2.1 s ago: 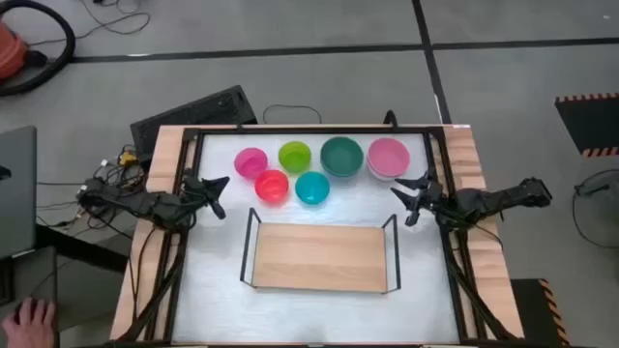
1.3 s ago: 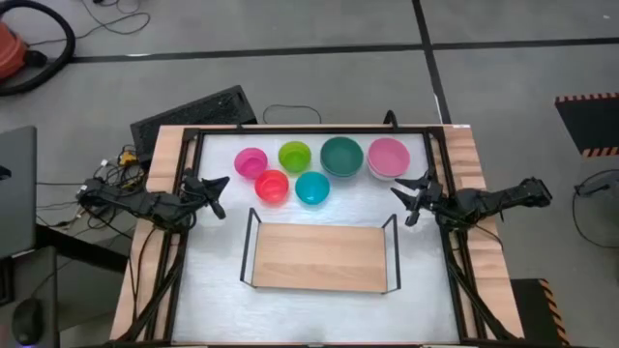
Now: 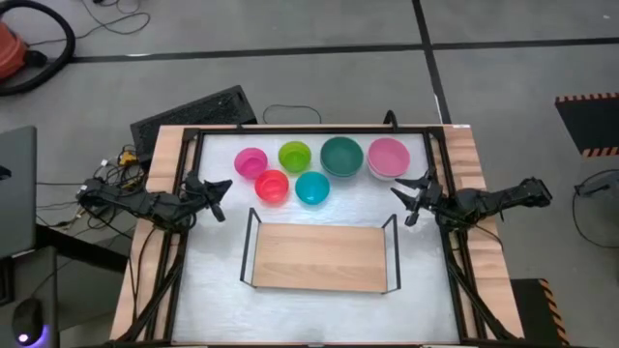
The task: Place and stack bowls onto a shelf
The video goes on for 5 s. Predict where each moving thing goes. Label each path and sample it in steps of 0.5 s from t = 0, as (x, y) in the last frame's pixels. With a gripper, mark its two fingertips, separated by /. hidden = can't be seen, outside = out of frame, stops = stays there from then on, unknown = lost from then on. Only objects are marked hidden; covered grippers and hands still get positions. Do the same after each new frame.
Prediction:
large pink bowl: (389, 158) (389, 158) (389, 158) (389, 158) (389, 158) (389, 158) (389, 157) (390, 157) (388, 156) (368, 153) (333, 184)
robot's left gripper: (232, 182)/(232, 182) (233, 183)/(233, 183) (234, 184)/(234, 184) (239, 195)/(239, 196) (235, 185)/(235, 196) (238, 190)/(236, 201) stops
robot's right gripper: (391, 188)/(395, 179) (394, 184)/(395, 179) (395, 181)/(396, 177) (409, 161)/(411, 156) (416, 151)/(428, 145) (391, 181)/(401, 171) (378, 165)/(386, 154) (377, 171)/(387, 161) (378, 167)/(380, 165) (374, 153)/(375, 152) (336, 223)/(336, 222)

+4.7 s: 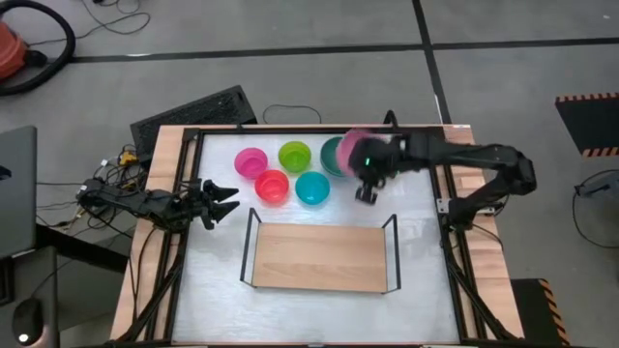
large pink bowl: (359, 152) (311, 211) (295, 229) (286, 235) stops
small blue bowl: (312, 188) (312, 188) (312, 188) (312, 188) (312, 188) (312, 188) (312, 188) (312, 188) (312, 188) (315, 185) (333, 198)
large dark green bowl: (341, 157) (341, 157) (341, 157) (341, 157) (341, 157) (341, 157) (341, 157) (341, 157) (341, 157) (352, 149) (357, 145)
robot's left gripper: (239, 191)/(240, 203) (239, 191)/(240, 203) (238, 190)/(240, 202) (238, 189)/(240, 201) (238, 189)/(240, 201) (238, 189)/(240, 201) (234, 183)/(236, 194) stops
robot's right gripper: (354, 178)/(354, 177) (322, 241)/(321, 240) (305, 256)/(304, 256) (300, 256)/(299, 255) (299, 257)/(297, 255) (291, 260)/(286, 248) (311, 189)/(310, 176) (324, 198)/(323, 188) (323, 206)/(320, 197) (323, 197)/(323, 197) (335, 213)/(335, 212)

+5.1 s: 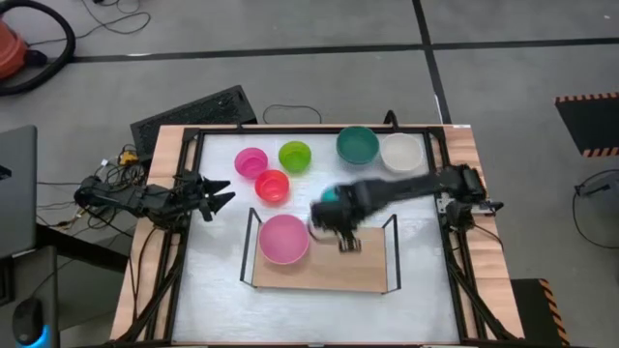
small blue bowl: (338, 201) (354, 236) (360, 251) stops
small magenta bowl: (251, 163) (251, 163) (251, 163) (251, 163) (251, 163) (251, 163) (251, 163) (251, 163) (246, 163) (239, 156) (249, 160)
robot's left gripper: (231, 182)/(235, 193) (232, 184)/(235, 195) (232, 184)/(235, 194) (232, 186)/(236, 198) (232, 187)/(236, 198) (227, 176)/(236, 186) (234, 164)/(241, 179) (241, 161)/(244, 176) (241, 169)/(241, 178) (240, 167)/(240, 167) (250, 173)/(250, 173)
robot's right gripper: (342, 225)/(342, 224) (358, 277)/(358, 277) (360, 272)/(360, 271) (352, 281)/(352, 269) (319, 191)/(322, 178) (303, 175)/(304, 163) (305, 176)/(306, 164) (308, 178)/(308, 167) (312, 180)/(313, 169) stops

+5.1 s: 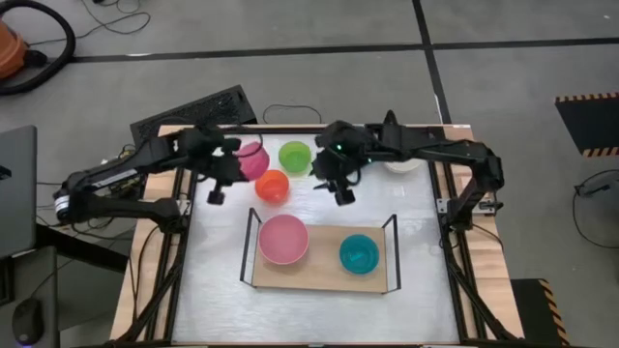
small magenta bowl: (251, 161) (264, 205) (268, 222) (272, 232) (275, 243) (274, 245) (274, 247) (274, 247) (275, 244) (277, 238) (305, 214)
robot's left gripper: (250, 181)/(250, 181) (252, 224)/(252, 224) (260, 243)/(260, 243) (259, 253)/(259, 253) (260, 258)/(260, 258) (260, 258)/(260, 258) (258, 259)/(258, 259) (257, 261)/(257, 261) (265, 262)/(257, 268) (270, 245)/(260, 256) (256, 207)/(251, 221)
robot's right gripper: (314, 189)/(309, 176) (296, 224)/(288, 210) (293, 250)/(283, 236) (290, 258)/(281, 245) (291, 261)/(282, 249) (289, 254)/(281, 242) (292, 256)/(284, 246) (292, 256)/(292, 255) (290, 252)/(290, 252) (292, 252)/(291, 252) (304, 237)/(304, 236)

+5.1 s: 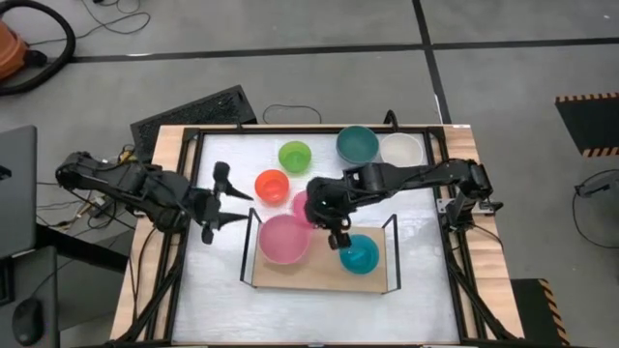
small magenta bowl: (311, 209) (357, 226) (360, 249) (360, 250) (359, 251) stops
robot's left gripper: (253, 200)/(250, 215) (249, 186)/(249, 202) (249, 185)/(249, 202) (249, 185)/(249, 202) (249, 185)/(249, 201) (249, 185)/(249, 202) (249, 184)/(249, 201) (246, 178)/(248, 194) stops
robot's right gripper: (316, 229)/(315, 228) (356, 246)/(356, 246) (357, 275)/(357, 275) (358, 272)/(358, 271) (356, 271)/(356, 271) (353, 270)/(353, 267) (348, 274)/(349, 264) (338, 226)/(340, 214) (353, 154)/(357, 144) (351, 157)/(354, 149) (349, 162)/(351, 156)

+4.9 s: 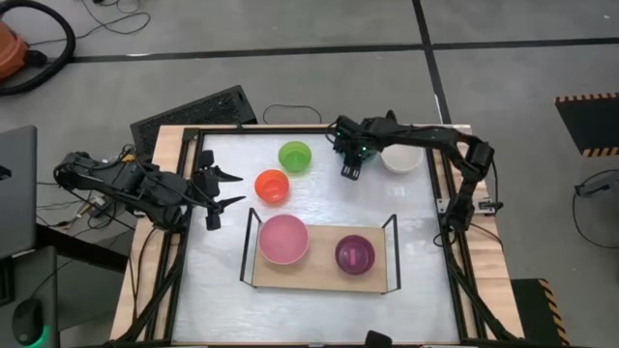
large dark green bowl: (358, 145) (356, 142) (354, 139) (353, 139) (351, 145) (349, 152) (347, 159) (346, 159) (345, 160) (347, 158) (341, 154)
robot's right gripper: (348, 163)/(351, 155) (349, 158)/(349, 157) (345, 158)/(347, 150) (345, 156)/(347, 150) (348, 154)/(348, 154) (342, 143)/(342, 143) (333, 160)/(336, 150) (337, 170)/(339, 160) (332, 173)/(335, 163) (335, 176)/(337, 168) (338, 171)/(338, 170)

